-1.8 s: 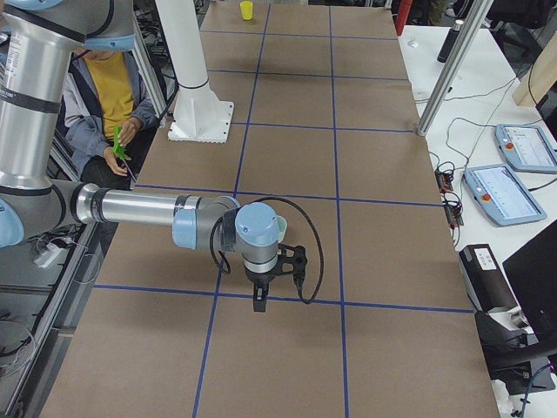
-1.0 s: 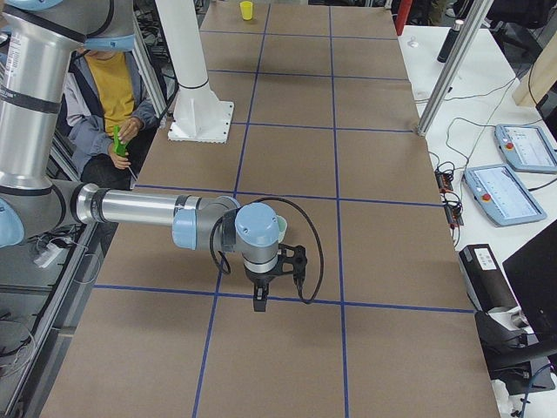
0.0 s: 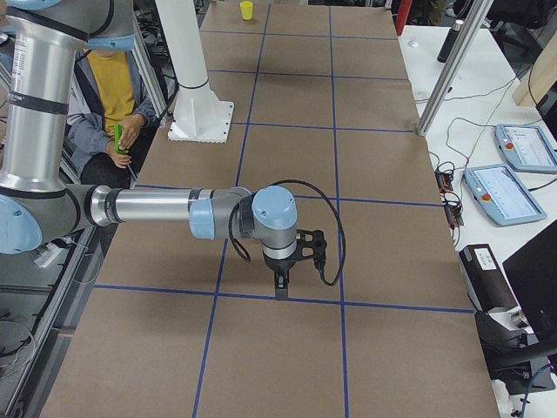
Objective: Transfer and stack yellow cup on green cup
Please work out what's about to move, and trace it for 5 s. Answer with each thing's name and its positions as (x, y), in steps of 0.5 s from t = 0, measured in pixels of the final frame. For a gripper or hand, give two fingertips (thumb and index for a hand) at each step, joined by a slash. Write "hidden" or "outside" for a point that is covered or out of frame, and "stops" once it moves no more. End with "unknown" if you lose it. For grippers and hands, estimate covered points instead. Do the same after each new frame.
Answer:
hand on the left: (122, 154)/(131, 161) (120, 157)/(129, 165) (119, 160)/(127, 168) (118, 163)/(125, 171) (116, 166)/(122, 175) (114, 170)/(120, 179) (113, 173)/(118, 183) (113, 175)/(117, 187) (114, 178)/(117, 189) stops
hand on the right: (120, 132)/(121, 146) (121, 138)/(122, 151) (122, 145)/(122, 155) (124, 152)/(123, 160) (127, 153)/(128, 160) (131, 154)/(133, 160) (131, 155)/(136, 161) stops
robot's left gripper: outside outside outside outside outside outside outside outside outside (254, 0)/(265, 2) (251, 9)/(261, 10)
robot's right gripper: (283, 263)/(284, 294) (284, 267)/(284, 298) (283, 272)/(282, 303) (279, 275)/(278, 307) (277, 278)/(276, 309) (274, 281)/(272, 313) stops

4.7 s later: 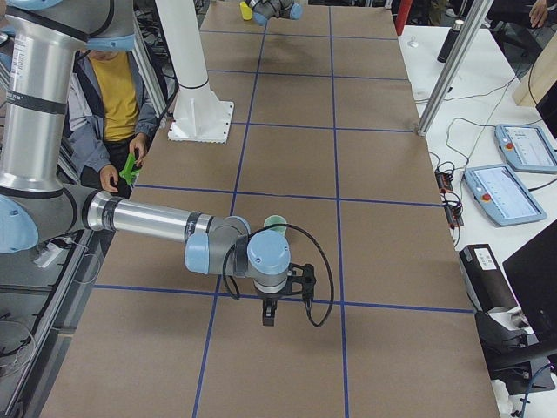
hand on the left: (117, 180)/(117, 191) (118, 178)/(120, 188) (120, 176)/(123, 186) (122, 174)/(125, 183) stops
hand on the right: (131, 155)/(138, 165) (129, 156)/(136, 165) (127, 157)/(135, 164) (125, 158)/(133, 163) stops
robot's left gripper: (252, 5)/(263, 7) (250, 10)/(260, 10) (247, 11)/(257, 9) (242, 8)/(252, 6) (242, 8)/(251, 6) (240, 7)/(249, 5) (239, 7)/(248, 4) (239, 7)/(247, 4) (239, 6)/(245, 4) outside outside

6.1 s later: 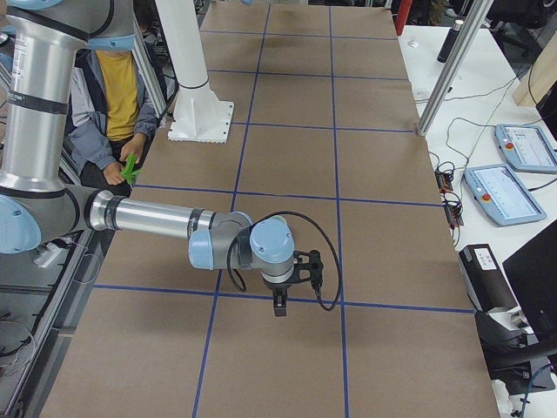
yellow cup: hidden hidden hidden hidden (352, 10) (344, 36) (329, 49) (312, 59) (300, 65) (302, 66) hidden
hand on the left: (123, 171)/(124, 180) (124, 177)/(127, 187) (125, 182)/(131, 193) (126, 182)/(131, 193) (126, 181)/(132, 191) (126, 179)/(133, 189) outside outside outside (126, 169)/(127, 181) (122, 167)/(124, 179)
robot's left gripper: outside outside outside outside outside/(366, 4) (355, 34)/(350, 40) (330, 60)/(317, 65) (309, 70)/(294, 70) (308, 73)/(293, 73) stops
robot's right gripper: (281, 275)/(282, 307) (285, 272)/(287, 303) (285, 271)/(287, 302) (286, 269)/(288, 300) (292, 258)/(291, 289) (298, 243)/(299, 275) (313, 214)/(320, 244) (330, 168)/(339, 195) (339, 112)/(345, 138) (328, 80)/(327, 104) (311, 70)/(310, 92)

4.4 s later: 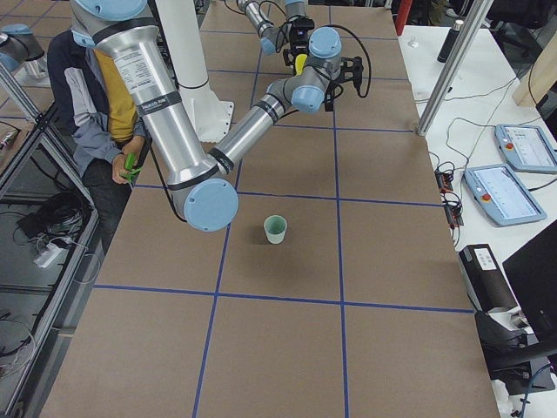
hand on the left: (126, 170)/(128, 181) (123, 167)/(124, 179) (119, 165)/(122, 177) (118, 165)/(121, 175) (116, 165)/(119, 176) stops
robot's right gripper: (330, 83)/(330, 107) (314, 70)/(313, 92) (302, 67)/(302, 88) (299, 65)/(299, 85) (297, 64)/(297, 84) (297, 66)/(298, 85) (298, 66)/(299, 84) (298, 66)/(299, 84) (299, 67)/(300, 84) (301, 71)/(302, 86) (299, 74)/(300, 81)

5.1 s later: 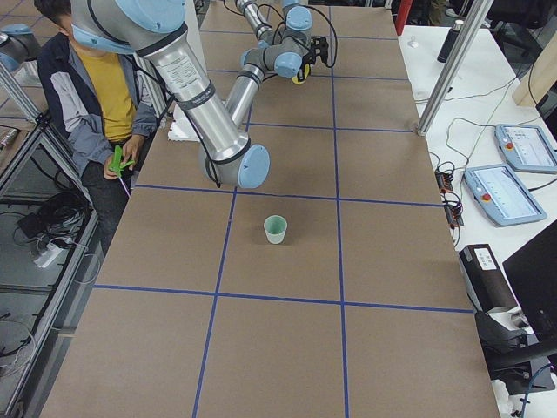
yellow cup: (300, 71) (300, 71) (303, 74) (313, 82) (323, 90) (331, 101) (336, 116) (323, 144) (308, 172) (293, 200) (288, 208)
hand on the left: (114, 167)/(117, 177) (114, 167)/(117, 177) (114, 167)/(117, 177) (114, 167)/(117, 177) (114, 167)/(117, 177) (114, 167)/(117, 177) (114, 166)/(117, 176) (115, 162)/(117, 175) (117, 158)/(117, 173) (118, 154)/(117, 172) (118, 153)/(117, 172)
robot's left gripper: (309, 73)/(293, 74) (308, 73)/(293, 74) (310, 71)/(291, 72) (311, 70)/(290, 71) (312, 70)/(291, 71) (321, 68)/(303, 70) (343, 42)/(331, 47) (350, 13)/(339, 21) outside outside outside
robot's right gripper: (299, 74)/(300, 80) (300, 73)/(301, 79) (302, 77)/(302, 78) (305, 79)/(306, 80) (319, 95)/(319, 96) (333, 104)/(333, 105) (338, 122)/(338, 123) (324, 146)/(325, 147) (308, 178)/(309, 179) (294, 207)/(295, 208) (292, 216)/(292, 217)

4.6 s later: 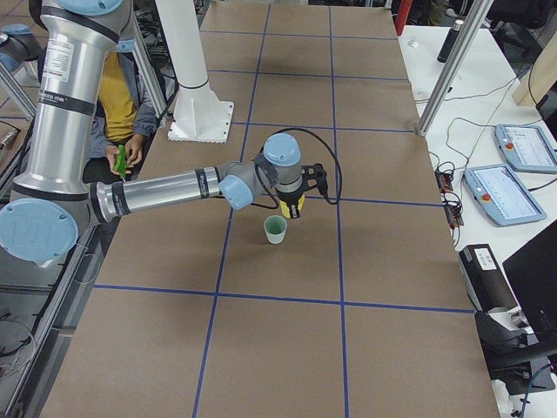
yellow cup: (292, 204) (287, 208) (282, 213) (279, 217) (277, 220) (276, 223) stops
hand on the left: (118, 153)/(117, 172) (118, 153)/(117, 172) (118, 152)/(117, 172) (117, 152)/(117, 172) (117, 152)/(117, 172) (116, 150)/(116, 170) (114, 148)/(115, 168) (113, 146)/(113, 165) (112, 144)/(110, 162) stops
hand on the right: (125, 154)/(127, 165) (125, 154)/(126, 165) (124, 153)/(125, 165) (123, 153)/(124, 165) (123, 153)/(124, 165) (122, 150)/(124, 164) (120, 145)/(123, 162) (117, 141)/(120, 160) (113, 137)/(117, 158) stops
robot's left gripper: outside outside outside outside outside outside outside/(319, 0) outside/(317, 1) outside/(315, 1) outside/(312, 1) outside
robot's right gripper: (294, 209)/(294, 210) (291, 216)/(292, 217) (284, 221)/(284, 222) (281, 222)/(281, 223) (278, 223)/(278, 224) (278, 218)/(279, 227) (288, 212)/(291, 236) (294, 249)/(297, 277) (279, 279)/(278, 312) (269, 295)/(266, 328) (268, 298)/(265, 331)

